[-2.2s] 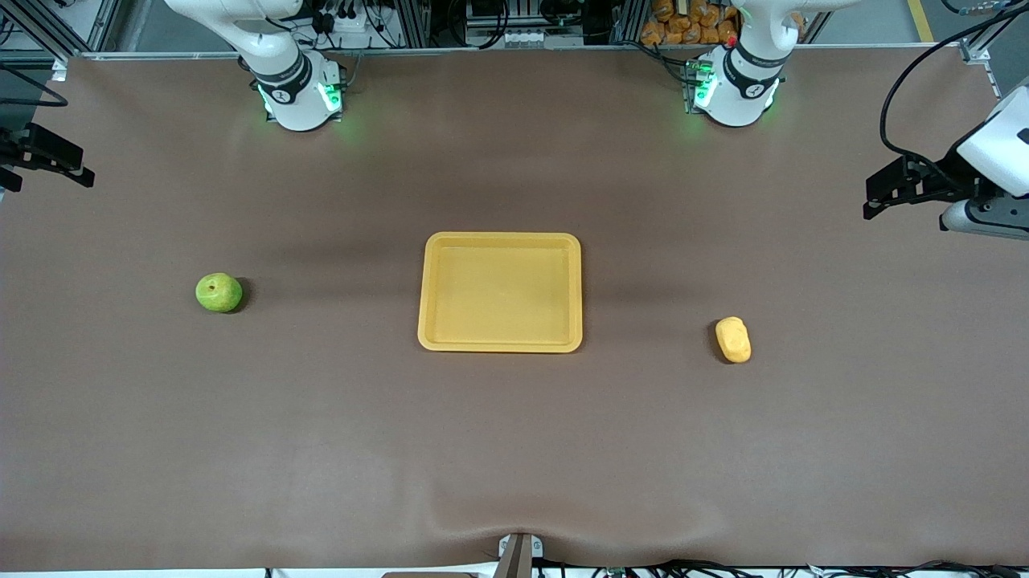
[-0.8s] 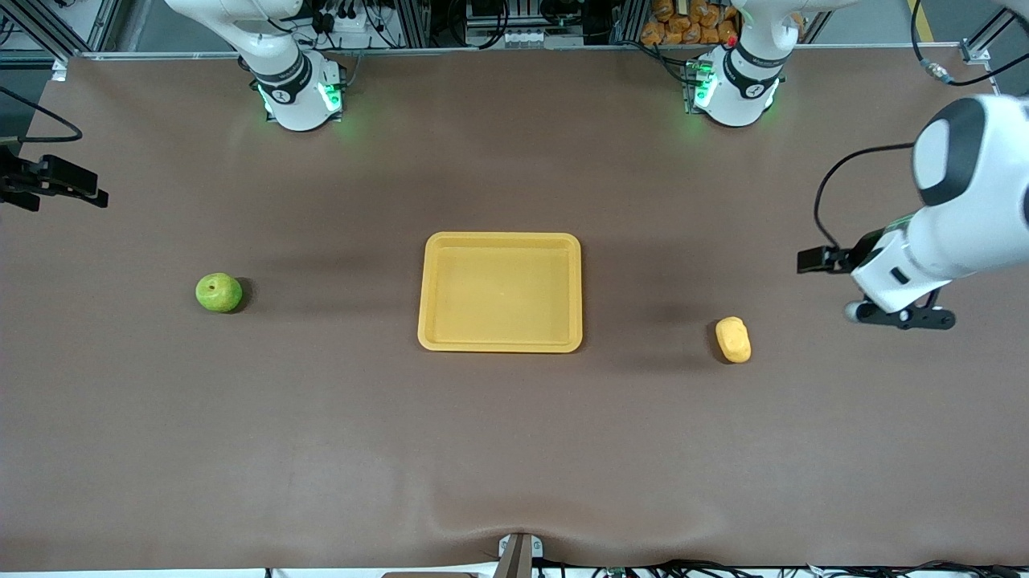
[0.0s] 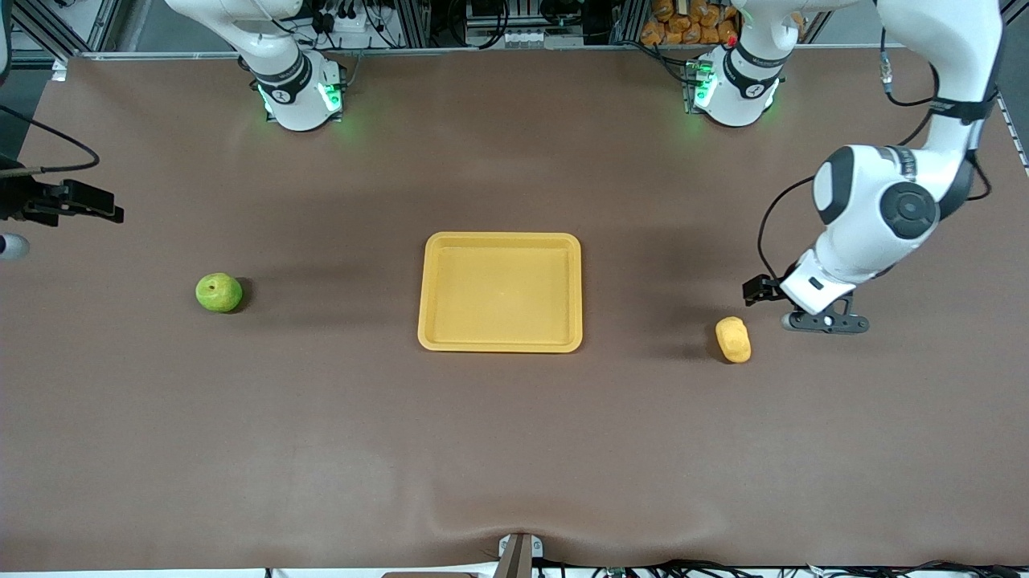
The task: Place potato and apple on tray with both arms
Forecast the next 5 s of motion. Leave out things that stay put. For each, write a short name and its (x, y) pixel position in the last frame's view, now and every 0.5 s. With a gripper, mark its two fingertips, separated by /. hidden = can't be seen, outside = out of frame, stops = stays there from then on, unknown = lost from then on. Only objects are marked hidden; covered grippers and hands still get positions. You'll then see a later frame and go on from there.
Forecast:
yellow potato: (733, 339) (733, 339) (733, 339) (733, 339) (733, 339) (736, 340) (742, 341) (701, 333) (613, 316) hidden hidden
robot's left gripper: (752, 306)/(798, 308) (741, 319)/(784, 319) (741, 349)/(776, 331) (730, 351)/(762, 332) (723, 349)/(754, 330) (724, 352)/(745, 339) (735, 359)/(754, 347) (710, 350)/(734, 339) (604, 321)/(629, 311) (549, 306)/(574, 300) (536, 293)/(560, 291)
robot's right gripper: (61, 221)/(121, 217) (84, 246)/(140, 242) (103, 264)/(156, 261) (128, 282)/(177, 280) (148, 295)/(194, 295) (163, 302)/(207, 302) (179, 300)/(221, 300) (184, 297)/(224, 298) (186, 296)/(226, 296) stops

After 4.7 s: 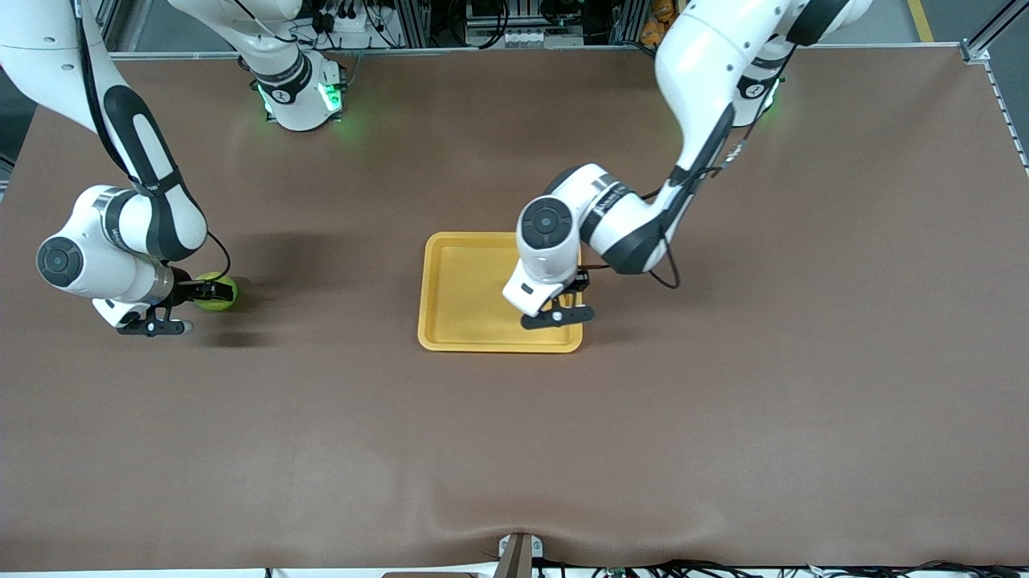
green apple: (215, 292) (201, 289) (193, 289) (195, 289) (207, 287) (252, 281) (304, 279) (362, 279) (413, 286) (441, 283) (450, 286)
robot's left gripper: (540, 299)/(565, 295) (538, 293)/(561, 292) (542, 296)/(569, 295) (530, 298)/(571, 294) (585, 331)/(635, 322) (727, 363)/(782, 353) (787, 304)/(845, 295) (830, 237)/(892, 236) (850, 215)/(918, 222) (843, 214)/(910, 219) (836, 208)/(904, 214)
robot's right gripper: (193, 296)/(228, 296) (180, 295)/(216, 294) (173, 296)/(210, 294) (173, 297)/(210, 295) (182, 293)/(221, 292) (229, 288)/(269, 289) (284, 283)/(324, 284) (340, 286)/(379, 285) (393, 290)/(430, 291) (421, 284)/(458, 287) (432, 287)/(468, 290)

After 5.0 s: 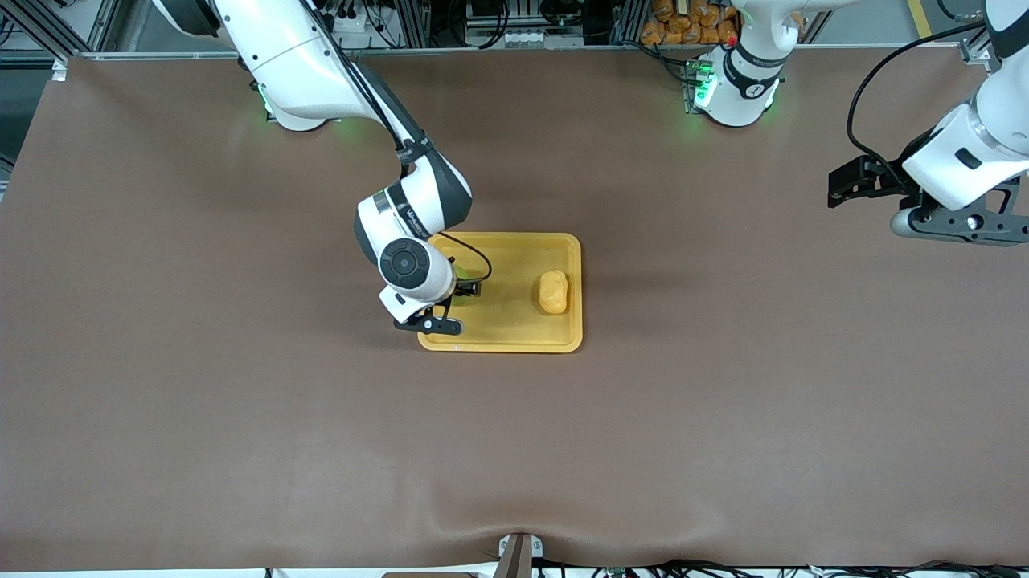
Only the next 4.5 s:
robot's right gripper: (432, 287)/(468, 291) (430, 289)/(471, 293) (411, 288)/(455, 294) (343, 299)/(392, 309) (249, 306)/(299, 321) (144, 269)/(200, 286) (65, 213)/(126, 220) (53, 174)/(119, 179) (47, 182)/(115, 182) (40, 183)/(109, 182)

